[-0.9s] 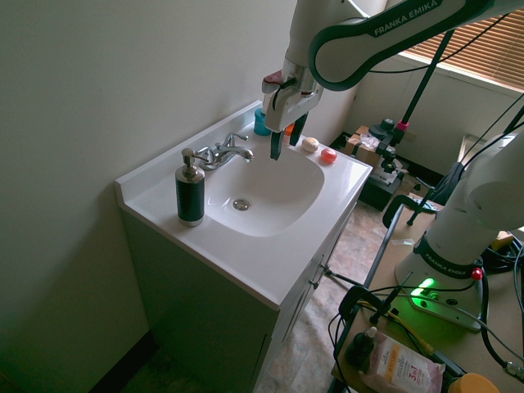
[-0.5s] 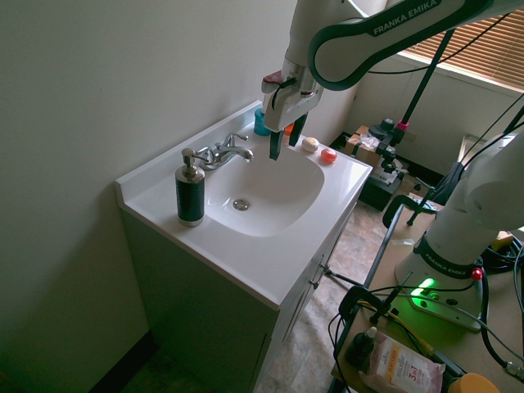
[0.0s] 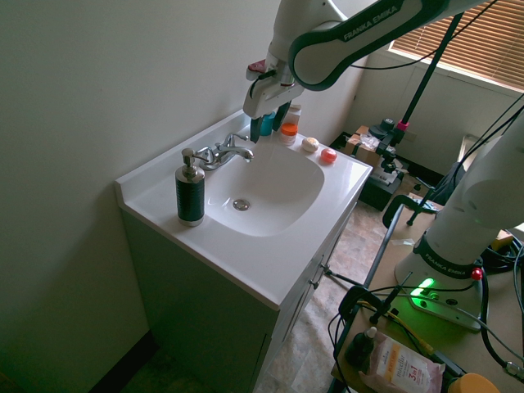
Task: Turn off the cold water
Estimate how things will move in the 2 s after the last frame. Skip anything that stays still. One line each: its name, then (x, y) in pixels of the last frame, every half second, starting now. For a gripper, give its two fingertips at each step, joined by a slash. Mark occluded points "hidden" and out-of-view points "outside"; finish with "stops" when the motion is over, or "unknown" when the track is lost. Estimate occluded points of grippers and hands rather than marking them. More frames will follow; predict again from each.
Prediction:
robot gripper: (255, 142)/(274, 131) (247, 140)/(267, 128) (246, 144)/(265, 131) (245, 135)/(265, 123) (246, 140)/(265, 128)

